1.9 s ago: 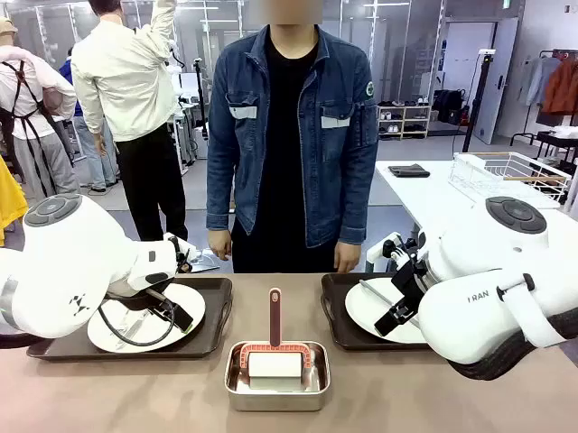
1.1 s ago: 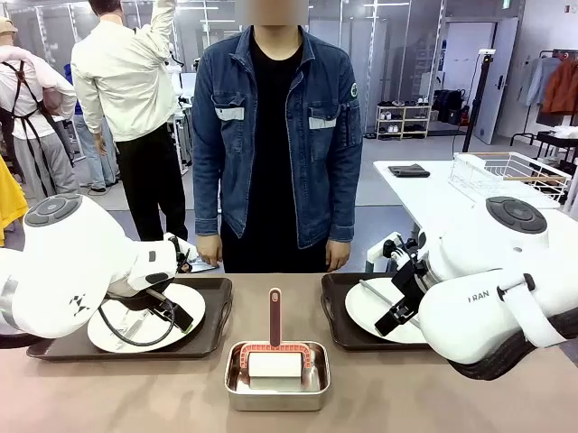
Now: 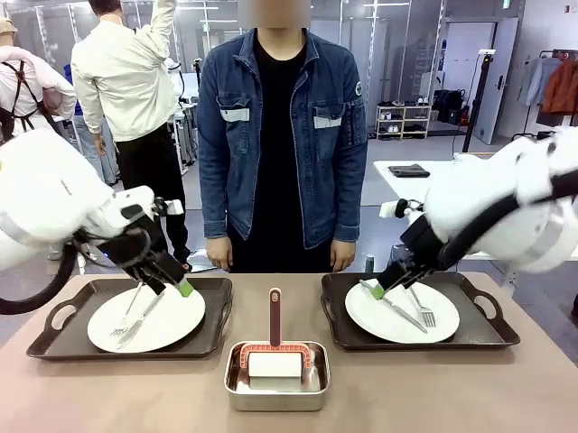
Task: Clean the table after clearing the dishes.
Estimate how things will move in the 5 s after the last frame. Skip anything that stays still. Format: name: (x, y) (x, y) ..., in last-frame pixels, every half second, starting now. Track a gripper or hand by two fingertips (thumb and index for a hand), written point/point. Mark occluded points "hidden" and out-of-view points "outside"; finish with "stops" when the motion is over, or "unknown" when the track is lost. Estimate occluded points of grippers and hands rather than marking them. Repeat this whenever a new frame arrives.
dark serving tray: (137, 318) (137, 318) (137, 318) (137, 318) (137, 318) (137, 318) (137, 318) (223, 274) (309, 230) (370, 207) (415, 198)
white plate: (146, 318) (146, 318) (146, 318) (146, 318) (146, 318) (146, 318) (146, 318) (228, 272) (310, 226) (368, 202) (408, 192)
silver fork: (127, 312) (127, 312) (127, 312) (127, 312) (127, 312) (127, 312) (127, 312) (213, 270) (298, 229) hidden hidden
silver table knife: (140, 319) (140, 319) (140, 319) (140, 319) (140, 319) (140, 319) (140, 319) (223, 273) (306, 228) hidden hidden
hand on the left: (230, 262)/(227, 270) (232, 262)/(228, 270) (233, 262)/(228, 270) (235, 262)/(231, 269) (214, 254)/(207, 262) (139, 273)/(133, 285) (51, 300)/(47, 316) (162, 261)/(164, 280) (273, 222)/(280, 244) (362, 205)/(367, 224) (435, 202)/(433, 214)
hand on the right: (331, 264)/(335, 271) (332, 264)/(336, 271) (332, 264)/(336, 271) (334, 264)/(337, 271) (317, 260)/(315, 268) (277, 271)/(276, 286) (233, 285)/(233, 309) (283, 237)/(282, 258) (334, 188)/(332, 207) outside outside
robot's left gripper: (188, 294)/(163, 289) (141, 243)/(141, 265) (21, 223)/(33, 249) outside outside outside outside outside (20, 214)/(14, 229) (119, 227)/(110, 230) (197, 257)/(187, 248)
robot's right gripper: (403, 286)/(376, 295) (409, 276)/(405, 256) (508, 277)/(512, 243) outside outside stops

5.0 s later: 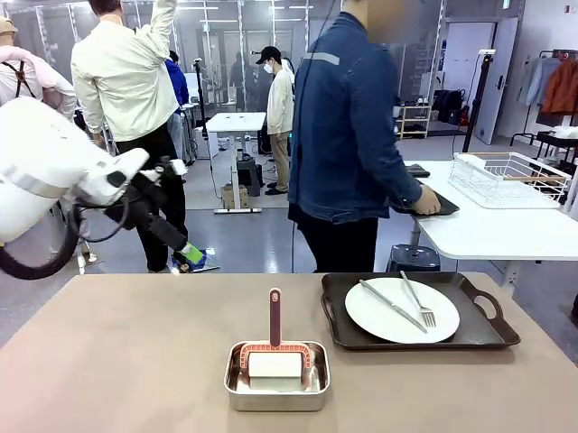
pink lint roller: (275, 350) (275, 350) (275, 350) (275, 350) (275, 350) (275, 350) (275, 350) (275, 352) (275, 353) (275, 354) (259, 301)
dark serving tray: (415, 198) (423, 196) (430, 194) (435, 192) stops
white plate: (408, 192) (417, 191) (426, 190) (433, 189) stops
silver fork: hidden hidden hidden (428, 192) (428, 192) (427, 183) (438, 142) (431, 147) (434, 147) (438, 147) (463, 154)
dark gray cloth: (409, 170) (409, 170) (409, 170) (409, 170) (409, 170) hidden (437, 135) (434, 144) (428, 145) (422, 146) (411, 145)
hand on the left: (435, 202)/(433, 214) (439, 198)/(435, 208) (444, 193)/(437, 202) (446, 190)/(438, 197) (439, 190)/(432, 195) (443, 178)/(433, 186) (444, 135)/(442, 146) (431, 141)/(428, 153) (435, 143)/(433, 155) (440, 145)/(438, 157) (471, 146)/(467, 157)
robot's left gripper: (197, 257)/(187, 248) (241, 261)/(237, 246) (265, 281)/(270, 268) (273, 292)/(280, 279) (272, 291)/(279, 279) (271, 294)/(279, 280) (269, 314)/(276, 300) (280, 328)/(284, 315) (277, 327)/(278, 325) (276, 329)/(277, 326) (265, 280)/(263, 278)

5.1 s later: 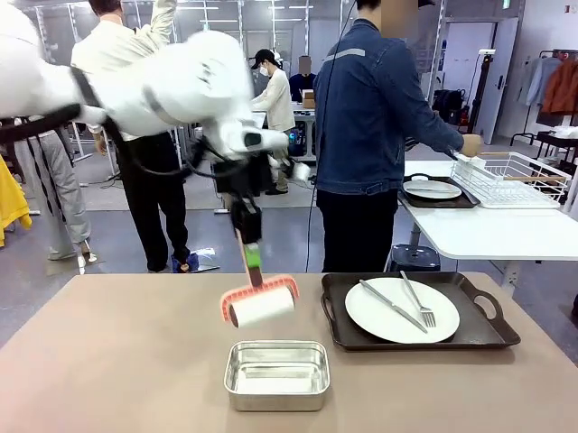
pink lint roller: (256, 290) (195, 294) (171, 298) (172, 303) (173, 308) (167, 315) (157, 322) (147, 329) (114, 330) (65, 331) (20, 323)
silver table knife: (431, 190) (431, 190) (432, 183) (434, 171) (435, 158) (436, 153) (436, 151) (435, 150) (463, 143) (468, 157) hidden
dark gray cloth: (409, 144) hidden hidden hidden (443, 151) (439, 150) (432, 150) (426, 149) hidden hidden hidden
hand on the left: (478, 146)/(473, 157) (444, 176)/(441, 183) (432, 180)/(430, 187) (435, 166)/(432, 174) (437, 153)/(434, 162) (438, 147)/(435, 157) (438, 147)/(435, 157) (438, 146)/(435, 157) (468, 137)/(465, 146) (473, 153)/(467, 163) (462, 174)/(457, 184)
robot's left gripper: (255, 264)/(253, 262) (177, 254)/(171, 255) (158, 287)/(152, 288) (162, 275)/(157, 276) (158, 288)/(152, 290) (164, 299)/(158, 303) (155, 310)/(151, 315) (133, 317)/(129, 322) (99, 318)/(95, 322) (48, 316)/(43, 319) outside

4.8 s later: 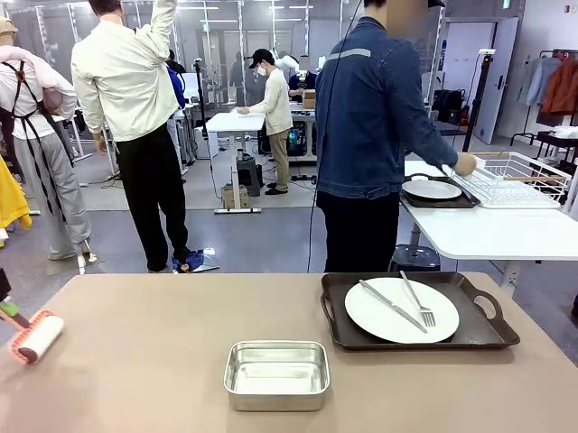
pink lint roller: (29, 331) (7, 312) (8, 308) (9, 305) (21, 295) (91, 273) (192, 276) (247, 307) (268, 336) (267, 343) (269, 352)
white plate: (433, 189) (432, 188) (435, 180) (437, 173) (434, 169) (467, 153) (515, 150) (532, 158) (533, 163) stops
dark gray cloth: hidden hidden hidden (422, 172) (439, 166) (435, 165) (423, 172) hidden hidden (405, 171) (406, 171)
hand on the left: (473, 165)/(466, 175) (446, 189)/(443, 198) (447, 177)/(444, 186) (447, 166)/(445, 175) (442, 162)/(440, 171) (470, 146)/(467, 156) (518, 136)/(520, 144) (539, 138)/(547, 145) (529, 150)/(535, 159) (446, 195)/(442, 207) (362, 229)/(370, 234)
robot's left gripper: (13, 314)/(6, 317) outside outside outside outside (80, 249)/(76, 247) (192, 245)/(190, 241) (260, 290)/(260, 285) (271, 311)/(270, 305) (269, 320)/(269, 315) (271, 330)/(272, 325)

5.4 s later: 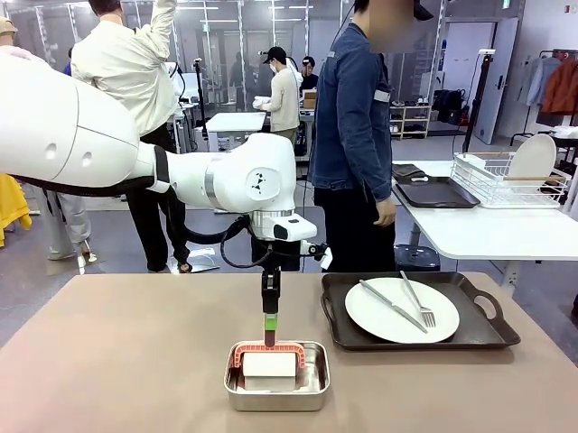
dark serving tray: (415, 310) (415, 310) (415, 310) (415, 310) (415, 310) (415, 310) (415, 310) (415, 310) (415, 310) (413, 308) (404, 299)
white plate: (402, 310) (402, 310) (402, 310) (402, 310) (402, 310) (402, 310) (402, 310) (402, 310) (402, 310) (400, 308) (393, 298)
silver fork: (419, 302) (419, 302) (419, 302) (419, 302) (419, 302) (419, 302) (419, 302) (419, 302) (419, 302) (417, 300) (410, 291)
silver table knife: (393, 306) (393, 306) (393, 306) (393, 306) (393, 306) (393, 306) (393, 306) (393, 306) (393, 306) (391, 304) (384, 294)
hand on the left: (376, 224)/(384, 226) (376, 224)/(384, 226) (353, 227)/(363, 229) (270, 233)/(272, 238) (207, 237)/(203, 244) (222, 246)/(219, 254) (236, 264)/(232, 271) (248, 262)/(246, 269) (265, 254)/(268, 263) (289, 266)/(292, 282) (302, 264)/(300, 285)
hand on the right: outside outside outside outside (314, 238)/(317, 245) (318, 251)/(322, 258) (337, 265)/(342, 272) (350, 268)/(357, 274) (379, 263)/(387, 270) (458, 252)/(469, 263) (456, 252)/(469, 268)
robot's left gripper: (271, 328)/(273, 311) (272, 323)/(275, 306) (271, 321)/(275, 302) (271, 322)/(275, 303) (266, 252)/(263, 246) (176, 199)/(173, 215) (9, 205)/(12, 234) outside outside stops

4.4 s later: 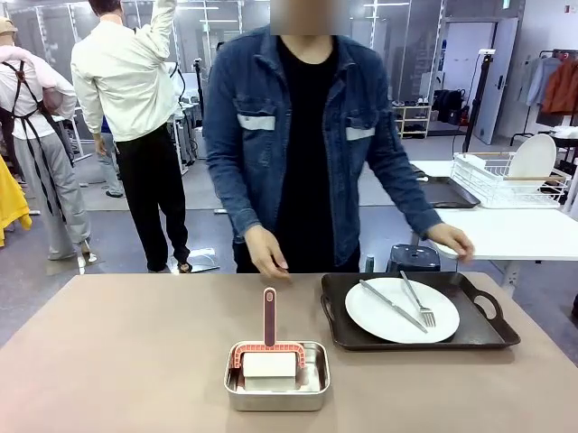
dark serving tray: (415, 310) (406, 301) (396, 291) (375, 252) (370, 215) (393, 193) (425, 189) (436, 190) stops
white plate: (402, 310) (395, 300) (387, 290) (370, 250) (369, 213) (377, 194) hidden (432, 188) (437, 189) stops
silver fork: (419, 302) (411, 293) (403, 283) (380, 243) (370, 206) (377, 189) hidden (432, 186) stops
silver table knife: (393, 306) (385, 296) (378, 286) (361, 248) (360, 213) (368, 195) hidden (432, 190) (437, 191) stops
hand on the left: (286, 266)/(290, 281) (299, 264)/(298, 284) (313, 262)/(306, 287) (310, 234)/(309, 261) (335, 205)/(341, 231) (364, 188)/(372, 210) outside (436, 193)/(437, 203) (410, 206)/(405, 214) (426, 190)/(421, 196) (435, 187)/(430, 192)
hand on the right: (459, 252)/(469, 262) (457, 252)/(469, 267) (455, 252)/(469, 272) (419, 211)/(431, 230) (384, 177)/(393, 190) (373, 163)/(377, 175) outside outside outside outside (387, 166)/(384, 173)
robot's right gripper: outside outside outside outside outside (430, 234)/(407, 212) (334, 263)/(307, 264) (311, 266)/(288, 275) (314, 266)/(292, 274) (288, 268)/(285, 283) (265, 277)/(272, 292)

